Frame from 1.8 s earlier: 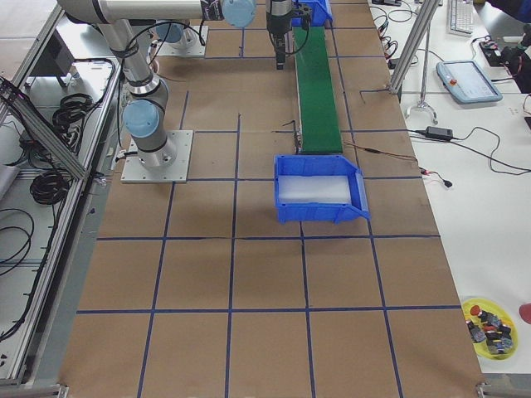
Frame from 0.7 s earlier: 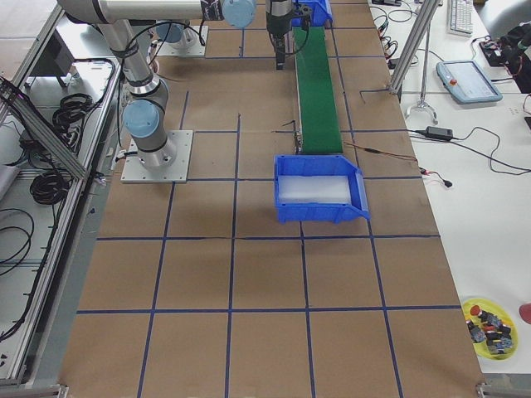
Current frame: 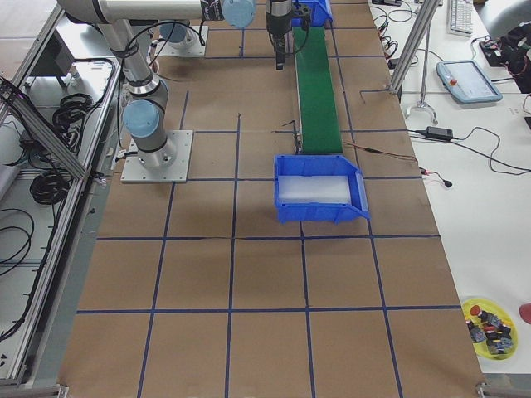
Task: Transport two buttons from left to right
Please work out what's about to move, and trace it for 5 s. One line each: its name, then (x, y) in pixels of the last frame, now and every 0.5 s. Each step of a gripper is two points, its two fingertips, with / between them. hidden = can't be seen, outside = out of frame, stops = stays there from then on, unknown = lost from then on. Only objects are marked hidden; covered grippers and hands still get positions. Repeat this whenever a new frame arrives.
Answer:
robot's left gripper: outside outside outside outside outside outside outside/(285, 5) (285, 6)/(285, 14) (285, 7)/(285, 14) (286, 6)/(286, 9) outside

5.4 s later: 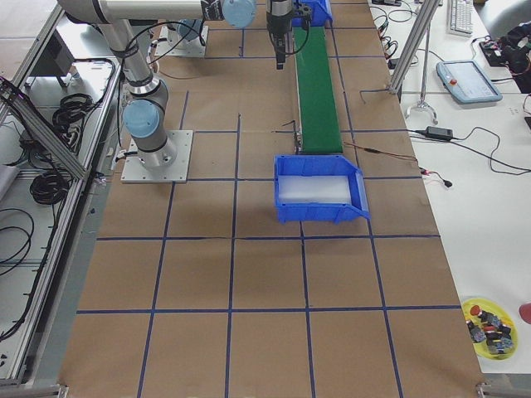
yellow-capped push button: hidden hidden hidden hidden hidden hidden (310, 42) (310, 45) (310, 48) (311, 52) (311, 55)
robot's left gripper: outside outside (305, 8)/(307, 12) (306, 26)/(308, 31) (309, 35)/(311, 40) (308, 37)/(310, 42) (308, 36)/(310, 43) (310, 24)/(315, 34) (313, 7)/(318, 17) outside/(319, 3) outside

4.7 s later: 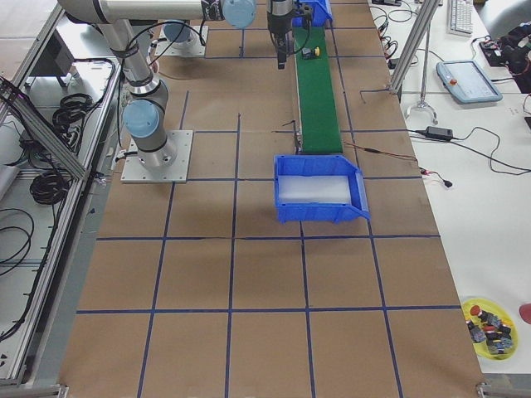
yellow-capped push button: (311, 53) (311, 56) (311, 59) (312, 62) (312, 65) (313, 69) (313, 72) (313, 76) (314, 79) (314, 82) (315, 86)
robot's left gripper: outside outside outside outside outside (307, 1)/(307, 9) (307, 4)/(307, 12) (307, 6)/(307, 13) (308, 6)/(308, 9) outside outside
robot's right gripper: (279, 51)/(281, 68) (279, 51)/(282, 68) (279, 51)/(281, 68) (279, 51)/(281, 68) (279, 51)/(281, 68) (279, 52)/(281, 69) (280, 53)/(282, 69) (280, 53)/(282, 70) (280, 54)/(282, 71) (280, 54)/(282, 71) (291, 55)/(293, 72)

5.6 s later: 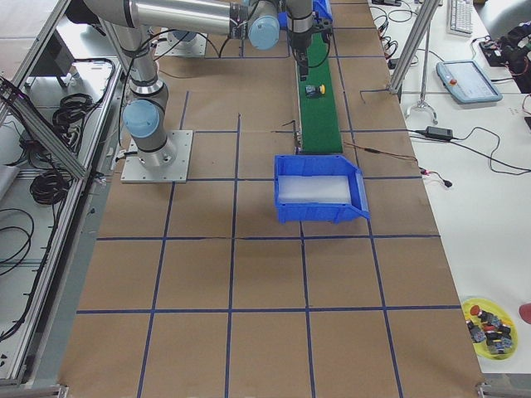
yellow-capped push button: (315, 90) (316, 94) (316, 98) (317, 102) (317, 106) (318, 110) (320, 117) (326, 125) (332, 134) (322, 163) (313, 179)
red-capped push button: hidden hidden hidden hidden hidden hidden (307, 39) hidden hidden (308, 51) (308, 53)
robot's left gripper: outside outside/(316, 2) (313, 16)/(314, 19) (309, 29)/(311, 33) (308, 32)/(309, 36) (310, 28)/(312, 36) (314, 16)/(317, 25) outside/(316, 9) outside outside outside
robot's right gripper: (300, 64)/(303, 80) (304, 73)/(307, 90) (312, 81)/(315, 98) (313, 91)/(315, 107) (315, 94)/(318, 110) (316, 100)/(319, 116) (315, 108)/(317, 121) (323, 115)/(325, 122) (330, 129)/(332, 137) (322, 164)/(325, 173) (306, 182)/(309, 191)

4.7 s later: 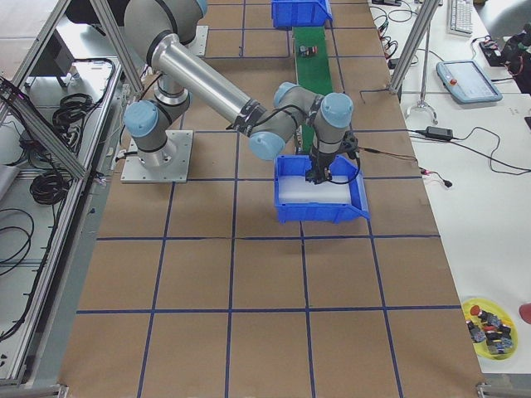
yellow-capped push button: (317, 176) (310, 181) (303, 187) (299, 191) stops
red-capped push button: (308, 51) (308, 54) (308, 57) (309, 59) hidden hidden hidden hidden (311, 78) (311, 80) (312, 83)
robot's right gripper: (314, 174)/(318, 183) (303, 185)/(306, 194) (297, 188)/(299, 197) (296, 183)/(301, 200) (301, 173)/(308, 194) (314, 148)/(317, 170) (321, 95)/(321, 114) (314, 68)/(314, 85) (313, 68)/(312, 85) (311, 70)/(310, 87) (309, 70)/(308, 87)

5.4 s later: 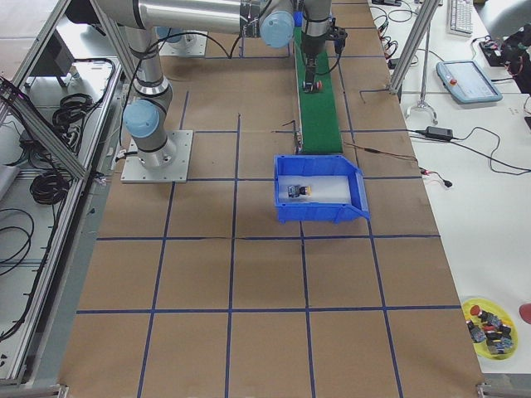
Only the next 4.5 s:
red-capped push button: (312, 86) (313, 90) (313, 94) (313, 98) (314, 102) (314, 106) (315, 109) (318, 115) (323, 122) (328, 129)
robot's right gripper: (309, 71)/(308, 88) (309, 72)/(308, 89) (306, 78)/(305, 95) (310, 82)/(310, 99) (317, 85)/(320, 102) (316, 91)/(319, 107) (313, 98)/(316, 115) (312, 105)/(314, 120) (314, 121)/(316, 127) (324, 120)/(326, 127)

